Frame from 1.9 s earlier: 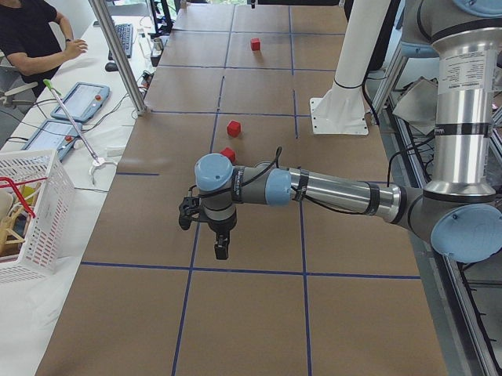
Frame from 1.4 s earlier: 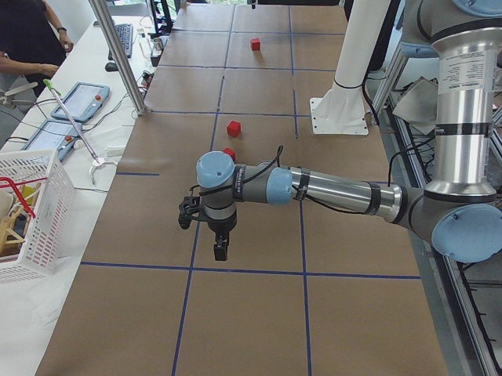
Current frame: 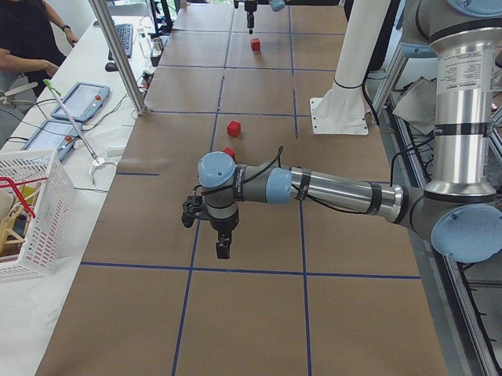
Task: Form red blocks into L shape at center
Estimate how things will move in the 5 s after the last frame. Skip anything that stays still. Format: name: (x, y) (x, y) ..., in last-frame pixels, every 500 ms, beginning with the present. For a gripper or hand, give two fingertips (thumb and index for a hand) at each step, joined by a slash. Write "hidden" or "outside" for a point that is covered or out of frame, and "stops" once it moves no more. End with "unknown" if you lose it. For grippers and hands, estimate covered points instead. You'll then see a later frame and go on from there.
red cube: (255, 45) (255, 45) (255, 45) (254, 44) (253, 44) (254, 61) (253, 83) (252, 102) (255, 106) (258, 109) (260, 111)
hand on the left: (54, 63)/(60, 67) (66, 34)/(71, 40) (68, 21)/(74, 26) (68, 23)/(74, 28) (67, 33)/(73, 40) (65, 38)/(71, 44) (68, 38)/(75, 43) (71, 38)/(78, 41) stops
hand on the right: (72, 45)/(78, 46) (64, 50)/(68, 55) (69, 41)/(74, 47) (57, 25)/(59, 28) (35, 4)/(30, 3) (36, 4)/(30, 1) (31, 4)/(24, 1) (28, 4)/(21, 1) (42, 6)/(36, 1) (48, 6)/(43, 1) (48, 5)/(42, 0)
robot's right gripper: (252, 35)/(250, 30) (254, 44)/(251, 37) (257, 46)/(253, 39) (258, 48)/(253, 41) (256, 48)/(253, 44) (255, 63)/(252, 59) (256, 88)/(255, 83) (251, 107)/(252, 101) (254, 112)/(255, 105) (257, 113)/(257, 107) (259, 115)/(260, 108)

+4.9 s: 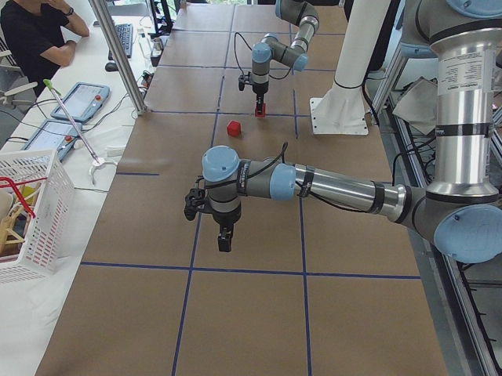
robot's left gripper: (227, 249)/(232, 223) (227, 248)/(232, 222) (227, 225)/(234, 200) (224, 164)/(235, 146) (230, 144)/(243, 133) (224, 132)/(235, 121) (230, 129)/(239, 118) (229, 132)/(239, 120) (229, 135)/(238, 123) (230, 134)/(238, 123) (233, 128)/(238, 121)
robot's right gripper: (259, 115)/(260, 108) (259, 115)/(260, 104) (254, 89)/(255, 81) (259, 67)/(260, 61) (257, 61)/(259, 56) (253, 58)/(255, 52) stops

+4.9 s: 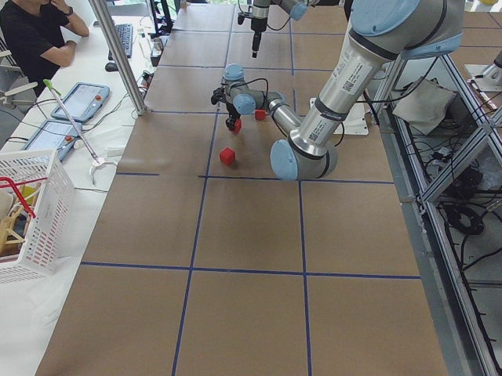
red cube: (235, 125) (241, 118) (246, 112) (251, 111) (251, 110) (251, 110) (251, 110) (251, 110) (251, 110) hidden hidden
robot's left gripper: (233, 129)/(238, 122) (236, 118)/(238, 110) (246, 116)/(246, 109) (251, 115)/(251, 108) (251, 116)/(252, 108) (251, 115)/(252, 103) (252, 110)/(253, 96) (243, 122)/(245, 108) (236, 140)/(235, 125) (236, 148)/(229, 134) (232, 156)/(222, 142)

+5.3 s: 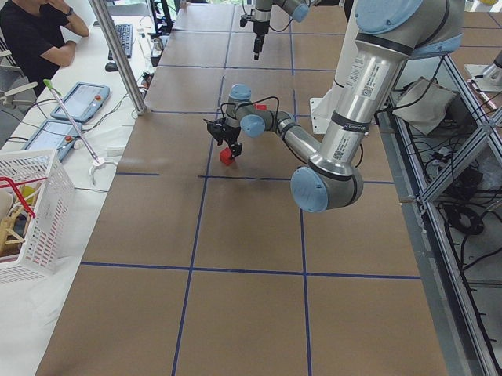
red cube: (227, 156) (227, 151) (226, 146) (236, 133) (245, 123) (248, 121) (250, 119) stops
robot's left gripper: (231, 159)/(220, 146) (231, 161)/(221, 150) (228, 152)/(222, 144) (237, 136)/(228, 130) (251, 126)/(240, 123) (258, 120)/(248, 118) (258, 120)/(247, 118) (256, 119)/(246, 117) stops

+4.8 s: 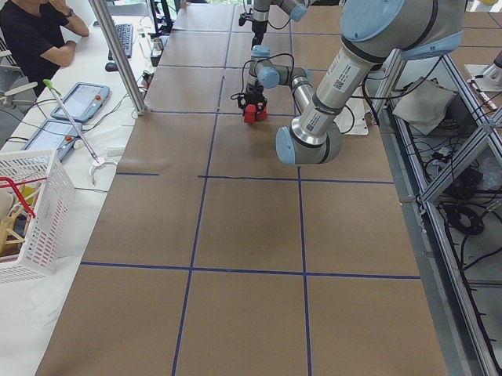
robot's left gripper: (255, 117)/(244, 116) (258, 116)/(241, 113) (258, 114)/(241, 110) (255, 124)/(239, 116) (247, 151)/(236, 138) (230, 181)/(226, 164) (220, 221)/(226, 198) (216, 245)/(226, 219) (215, 248)/(223, 220) (224, 260)/(231, 232) (227, 260)/(233, 231)
robot's right gripper: (255, 58)/(259, 51) (255, 58)/(259, 51) (255, 58)/(259, 50) (249, 51)/(254, 44) (242, 36)/(247, 29) (238, 20)/(242, 14) (241, 6)/outside (244, 1)/outside (250, 0)/outside (252, 1)/outside (255, 3)/outside

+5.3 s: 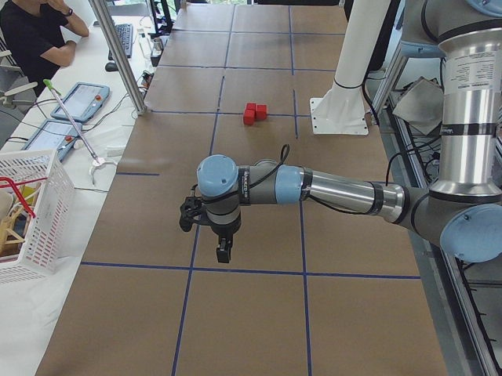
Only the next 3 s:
robot's left gripper: (227, 258)/(232, 230) (234, 264)/(237, 236) (235, 265)/(238, 237) (238, 269)/(241, 241) (239, 272)/(242, 243) (243, 274)/(245, 245) (245, 273)/(247, 245)

